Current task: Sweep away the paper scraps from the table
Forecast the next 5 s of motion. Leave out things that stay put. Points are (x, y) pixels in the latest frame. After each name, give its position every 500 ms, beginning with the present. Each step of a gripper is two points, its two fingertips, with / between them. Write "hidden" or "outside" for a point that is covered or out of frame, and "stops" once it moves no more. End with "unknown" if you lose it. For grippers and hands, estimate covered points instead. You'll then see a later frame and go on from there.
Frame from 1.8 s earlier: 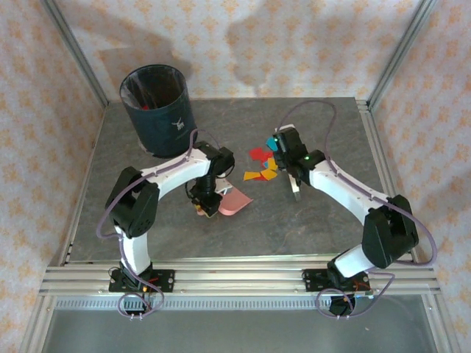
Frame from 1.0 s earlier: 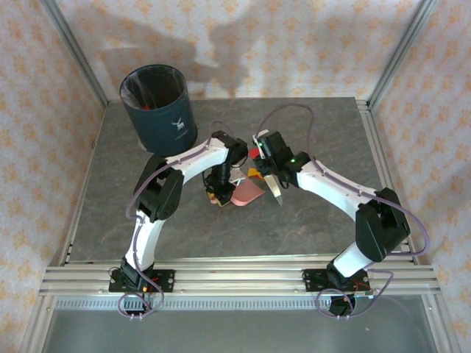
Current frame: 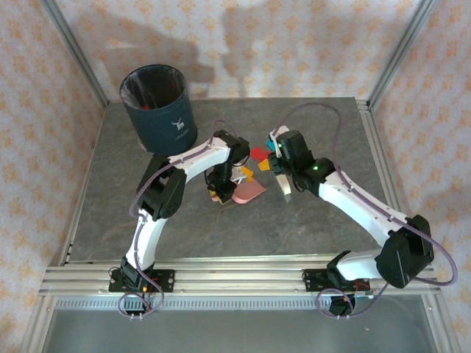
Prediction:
cream hand brush: (280, 172) (297, 153) (288, 143) (279, 145) (270, 154) (262, 163) (262, 165) (268, 164) (260, 168) (257, 171) (270, 170)
large blue paper scrap: (275, 146) (275, 146) (275, 146) (269, 148) (260, 157) (251, 166) (248, 174) (248, 180) (249, 183) (249, 184) (248, 177)
red paper scrap: (257, 153) (257, 153) (257, 153) (256, 153) (249, 163) (242, 173) (239, 180) (239, 187) (239, 189) (239, 190) (239, 183)
red paper scrap: (269, 156) (269, 156) (269, 156) (268, 157) (260, 166) (253, 174) (249, 182) (249, 188) (249, 190) (248, 192) (249, 185)
orange paper scrap: (266, 165) (266, 165) (266, 165) (265, 165) (255, 174) (245, 182) (241, 189) (241, 196) (241, 198) (241, 198) (241, 191)
small blue paper scrap: hidden (273, 161) (273, 161) (272, 162) (263, 171) (253, 180) (249, 187) (249, 194) (250, 196) (248, 198) (249, 190)
robot's right gripper: (274, 155)/(279, 153) (296, 136)/(301, 136) (286, 126)/(291, 125) (271, 131)/(275, 129) (255, 144)/(258, 141) (252, 149)/(256, 146) (256, 151)/(260, 149) (266, 146)/(271, 144) (256, 152)/(260, 151) (254, 155)/(258, 154) (263, 153)/(268, 152)

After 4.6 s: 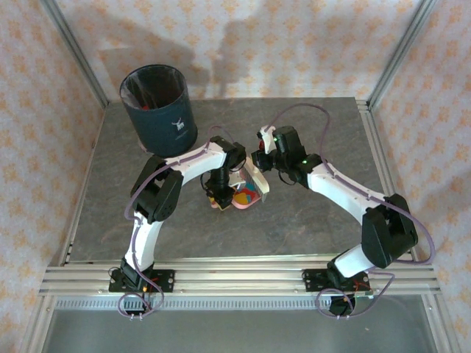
pink dustpan: (240, 191) (241, 182) (241, 174) (229, 131) (210, 90) (183, 74) (170, 68) (171, 65) (169, 64) (166, 63) (163, 62)
cream hand brush: (257, 171) (273, 169) (290, 167) (292, 171) (291, 173) stops
large blue paper scrap: (249, 185) (248, 175) (247, 165) (233, 121) (212, 77) (181, 62) (162, 59) (166, 63) (163, 67) hidden hidden
red paper scrap: (239, 190) (240, 181) (240, 173) (226, 131) (207, 88) (181, 71) (163, 67) (163, 72) hidden hidden hidden
red paper scrap: (248, 192) (249, 183) (249, 174) (238, 130) (220, 85) (189, 66) (169, 61) (168, 67) (165, 73) hidden hidden
orange paper scrap: (241, 199) (241, 189) (241, 180) (232, 139) (217, 96) (191, 76) (171, 70) (169, 74) hidden hidden hidden
orange paper scrap: hidden hidden (233, 176) (222, 138) (204, 99) (180, 82) (166, 75) hidden hidden hidden hidden
orange paper scrap: hidden hidden (236, 179) (225, 141) (208, 101) (184, 83) (169, 76) hidden hidden hidden hidden
small blue paper scrap: (248, 198) (249, 189) (249, 179) (240, 136) (224, 90) (194, 69) (171, 63) (169, 70) hidden hidden hidden
robot's left gripper: (218, 206)/(221, 209) (217, 204)/(221, 207) (217, 189)/(221, 192) (209, 154)/(214, 156) (198, 121)/(203, 122) (185, 106)/(190, 105) (181, 97)/(184, 94) (186, 90)/(187, 85) (187, 87)/(186, 82) (185, 82)/(183, 77) (182, 78)/(179, 74)
robot's right gripper: (254, 155)/(258, 154) (267, 151)/(272, 150) (292, 149)/(297, 149) (294, 154)/(299, 153) (293, 155)/(299, 155) stops

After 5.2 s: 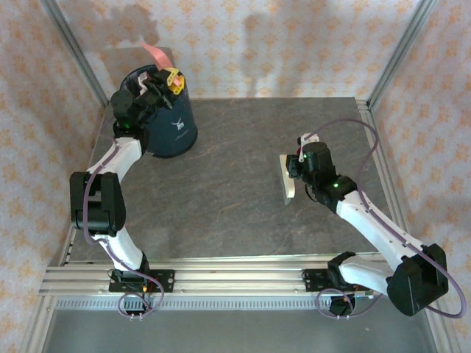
pink dustpan: (162, 62) (161, 66) (160, 70) (160, 71) (171, 72) (180, 77) (190, 98) (208, 124) (226, 145) (237, 160) (244, 171)
robot's left gripper: (181, 75)/(177, 71) (183, 80)/(180, 76) (180, 80)/(177, 76) (182, 82)/(178, 78) (192, 86)/(189, 81) (196, 101)/(197, 97) (187, 128)/(191, 127) (194, 152)/(199, 154) (206, 169)/(210, 171) (220, 179)/(224, 182) (226, 188)/(229, 190)

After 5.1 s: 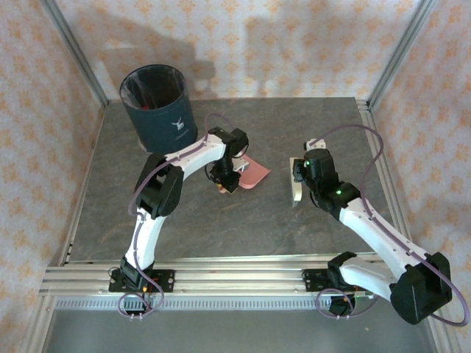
cream hand brush: (297, 178) (297, 178) (297, 178) (297, 179) (291, 171) (277, 164) (266, 166) (259, 171) (252, 176) (251, 176) (253, 172)
robot's left gripper: (226, 189)/(229, 191) (227, 192)/(230, 194) (225, 191)/(230, 195) (221, 192)/(228, 197) (207, 188)/(215, 194) (192, 188)/(201, 192) (187, 190)/(197, 194) (185, 192)/(195, 196) (181, 193)/(192, 197) stops
robot's right gripper: (300, 161)/(305, 161) (300, 162)/(305, 162) (300, 162)/(305, 162) (299, 162)/(305, 162) (289, 152)/(294, 151) (272, 148)/(276, 145) (251, 154)/(254, 150) (243, 164)/(245, 160) (236, 174)/(241, 165) (233, 182)/(239, 171) (233, 190)/(238, 178)

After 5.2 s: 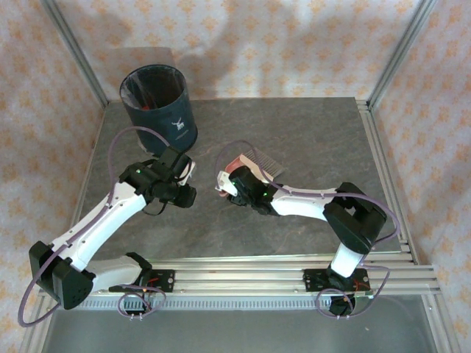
robot's left gripper: (179, 195)/(190, 198) (177, 189)/(188, 192) (160, 171)/(173, 174) (145, 166)/(161, 167) (132, 169)/(150, 168) (129, 173)/(151, 170) (132, 169)/(155, 165) (137, 164)/(158, 159) (140, 166)/(163, 163) (141, 164)/(166, 161) (143, 163)/(168, 161)
robot's right gripper: (232, 191)/(238, 178) (233, 192)/(239, 180) (250, 185)/(259, 173) (277, 171)/(289, 164) (314, 167)/(330, 166) (333, 172)/(351, 176) (333, 173)/(353, 180) (329, 168)/(349, 174) (322, 167)/(341, 172) (318, 159)/(342, 165) (318, 160)/(342, 166)

